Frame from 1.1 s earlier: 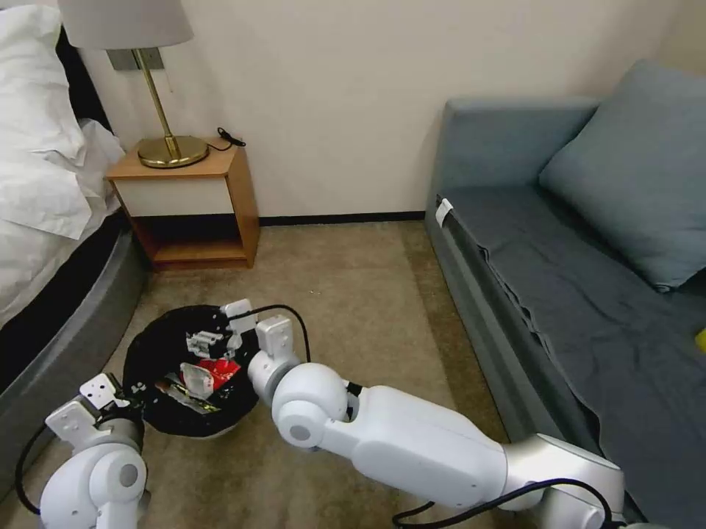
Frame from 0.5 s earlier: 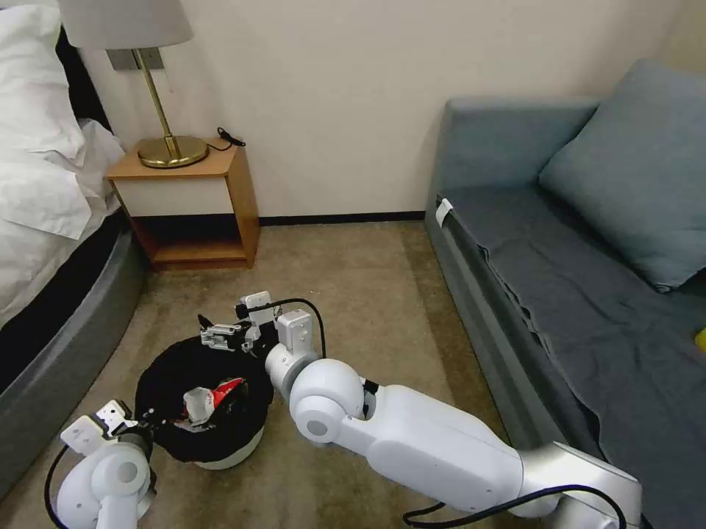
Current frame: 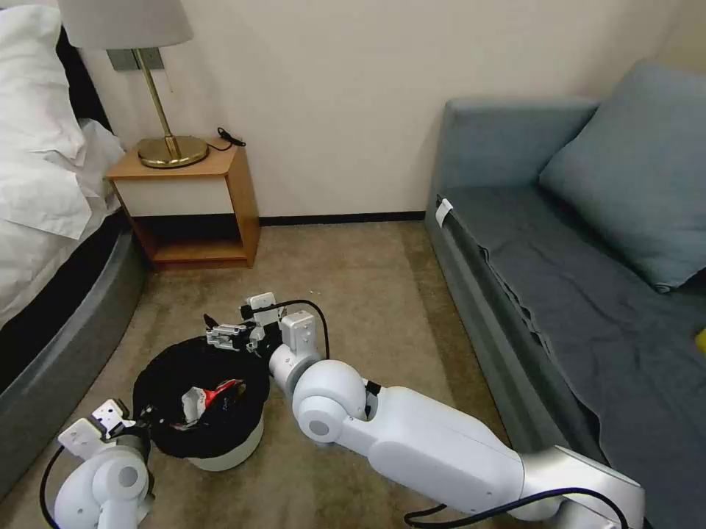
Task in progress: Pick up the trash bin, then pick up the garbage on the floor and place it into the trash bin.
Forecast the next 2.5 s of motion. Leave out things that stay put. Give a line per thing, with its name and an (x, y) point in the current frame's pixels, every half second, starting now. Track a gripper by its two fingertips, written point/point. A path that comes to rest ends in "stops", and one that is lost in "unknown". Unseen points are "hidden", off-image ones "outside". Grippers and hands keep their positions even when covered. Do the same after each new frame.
robot's left gripper: (144, 417)/(154, 408) (123, 366)/(162, 350) (135, 322)/(191, 319) (143, 322)/(201, 319) (155, 331)/(212, 328) (155, 336)/(213, 331)
robot's right gripper: (260, 303)/(208, 319) (277, 283)/(226, 294) (442, 209)/(387, 220) (543, 267)/(476, 265) (532, 297)/(466, 293) (521, 304)/(458, 299)

